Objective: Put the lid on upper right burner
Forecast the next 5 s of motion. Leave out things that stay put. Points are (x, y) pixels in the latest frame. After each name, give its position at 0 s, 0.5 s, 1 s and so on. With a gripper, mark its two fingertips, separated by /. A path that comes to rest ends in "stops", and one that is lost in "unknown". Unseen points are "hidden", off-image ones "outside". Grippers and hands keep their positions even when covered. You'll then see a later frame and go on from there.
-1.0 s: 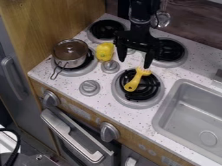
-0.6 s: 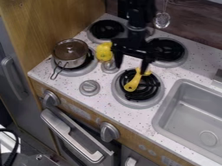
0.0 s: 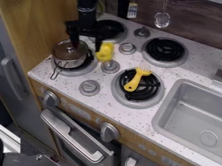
round metal lid: (70, 50) (70, 50) (70, 50) (69, 50) (81, 47) (112, 44) (144, 58) (161, 54) (165, 53) (164, 52) (160, 53)
yellow dish brush: (138, 78) (138, 78) (138, 78) (138, 78) (138, 78) (138, 78) (139, 78) (149, 72) (159, 65) (165, 62) (169, 68)
black robot gripper: (76, 48)/(97, 51) (62, 46)/(84, 49) (59, 51)/(80, 52) (62, 51)/(75, 52) (77, 48)/(84, 49) (108, 44)/(115, 45) (139, 58)/(146, 59) (156, 55)/(164, 56) (160, 53)/(168, 55) (157, 52)/(166, 55) (140, 55)/(161, 61)

